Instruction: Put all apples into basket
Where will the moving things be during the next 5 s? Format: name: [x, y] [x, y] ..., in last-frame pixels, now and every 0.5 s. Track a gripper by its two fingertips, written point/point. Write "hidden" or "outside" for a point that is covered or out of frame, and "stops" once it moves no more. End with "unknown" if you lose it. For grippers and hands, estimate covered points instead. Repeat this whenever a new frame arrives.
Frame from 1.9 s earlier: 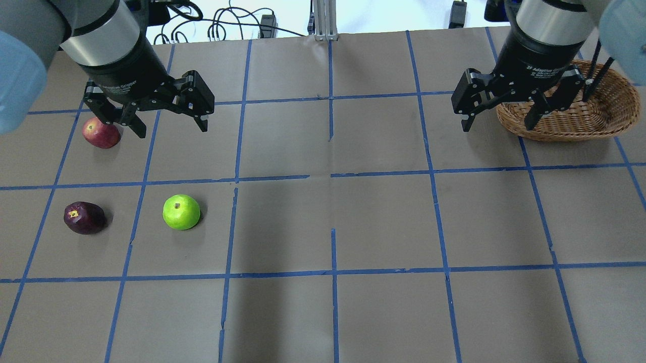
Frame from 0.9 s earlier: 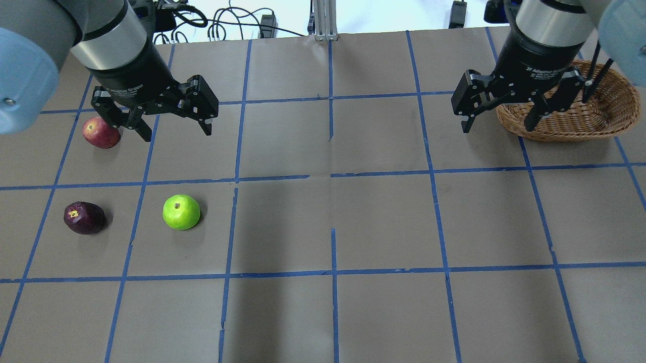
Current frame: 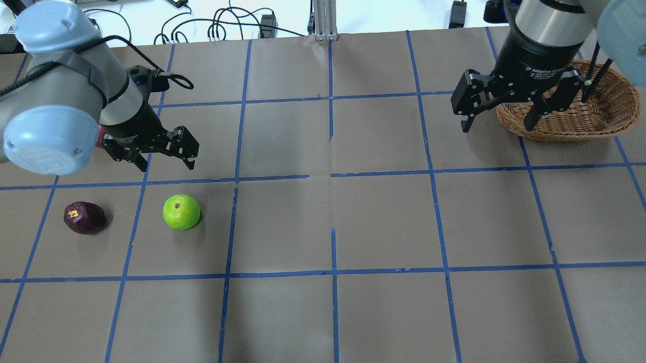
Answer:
green apple: [181, 212] [181, 212] [185, 206] [226, 183] [298, 170] [326, 168] stops
robot's left gripper: [150, 188]/[189, 187] [160, 216]/[196, 214] [166, 214]/[199, 210] [210, 190]/[239, 179] [295, 175]/[322, 160] [311, 176]/[338, 162] [291, 153]/[327, 139] [174, 142]/[217, 142] [82, 162]/[117, 167] [69, 196]/[101, 204] [71, 214]/[103, 223]
robot's right gripper: [466, 128]/[523, 127] [466, 128]/[524, 127] [467, 129]/[524, 128] [469, 130]/[526, 128] [468, 128]/[525, 127] [458, 134]/[512, 133] [445, 132]/[497, 132] [390, 130]/[436, 132] [333, 145]/[372, 151] [316, 157]/[352, 163] [312, 163]/[348, 169]

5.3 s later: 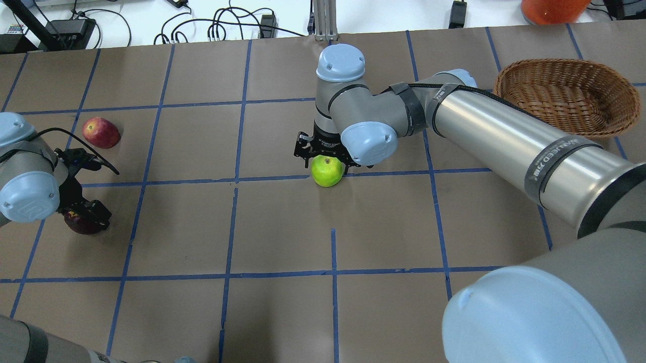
green apple: [327, 168] [325, 170] [360, 138] [443, 104] [543, 95] [589, 97] [602, 94] stops
dark purple apple: [85, 217] [85, 214] [134, 176] [220, 147] [293, 153] [318, 166] [324, 168] stops
robot's left gripper: [74, 218]/[105, 226] [77, 215]/[103, 222] [106, 173]/[136, 171] [209, 150]/[240, 142] [293, 162]/[321, 154] [310, 176]/[343, 166] [279, 155]/[314, 141] [176, 99]/[214, 88] [88, 103]/[122, 103] [74, 125]/[103, 129] [85, 132]/[113, 137]
robot's right gripper: [310, 166]/[345, 172] [311, 170]/[341, 176] [323, 144]/[354, 152] [429, 95]/[463, 103] [545, 97]/[582, 99] [583, 95]/[619, 95] [582, 96]/[622, 95] [584, 90]/[626, 89] [492, 81]/[537, 79] [371, 115]/[411, 115] [321, 137]/[358, 140]

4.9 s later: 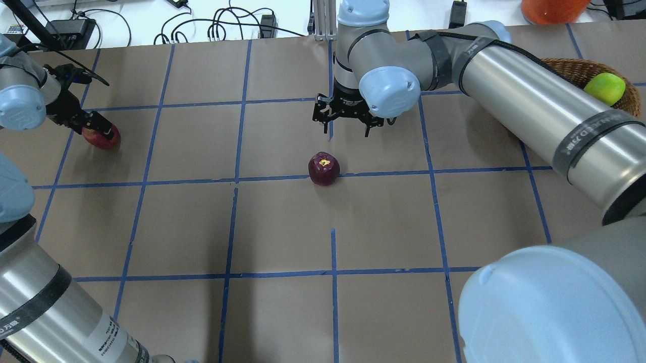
dark purple apple: [324, 168] [323, 168] [322, 168] [334, 162] [425, 121] [508, 87] [540, 91] [567, 96] [567, 103] stops
red apple: [101, 132] [116, 142] [132, 151] [157, 161] [240, 173] [312, 183] [320, 183] [326, 183] stops
robot's left gripper: [82, 131]/[110, 136] [90, 130]/[114, 134] [90, 138]/[114, 138] [146, 167]/[176, 163] [233, 182]/[263, 173] [304, 187]/[332, 179] [307, 185]/[340, 178] [276, 155]/[314, 148] [184, 146]/[231, 143] [157, 134]/[208, 132] [152, 132]/[205, 126]
robot's right gripper: [329, 131]/[367, 134] [311, 150]/[347, 153] [306, 162]/[340, 166] [309, 163]/[338, 166] [376, 114]/[408, 119] [509, 84]/[544, 83] [547, 84]/[580, 81] [554, 95]/[585, 92] [554, 103]/[586, 101] [531, 85]/[570, 81] [405, 99]/[445, 98]

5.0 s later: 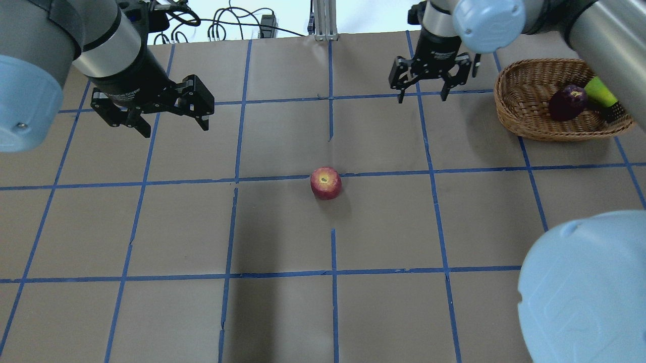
red apple: [326, 183] [326, 183] [326, 183] [326, 182] [327, 180] [371, 142] [463, 99] [534, 89] [537, 99] stops
robot's right gripper: [405, 99]/[445, 98] [330, 135]/[369, 137] [305, 164]/[341, 167] [308, 174]/[344, 177] [313, 177]/[345, 180] [354, 131]/[383, 136] [466, 84]/[499, 85] [519, 86]/[550, 85] [524, 97]/[554, 95] [522, 85]/[561, 82] [464, 87]/[512, 83]

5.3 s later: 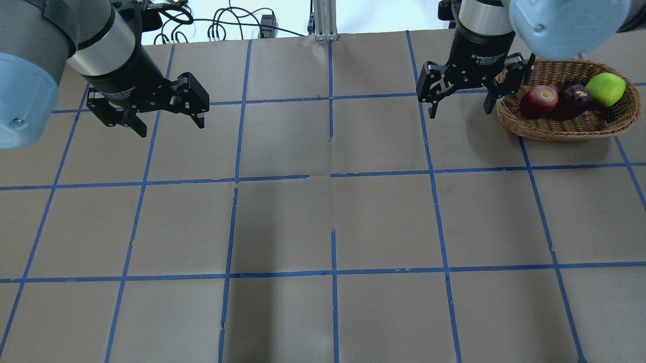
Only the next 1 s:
robot's right gripper: [435, 114]/[485, 110] [445, 145]/[498, 143] [457, 142]/[511, 139]

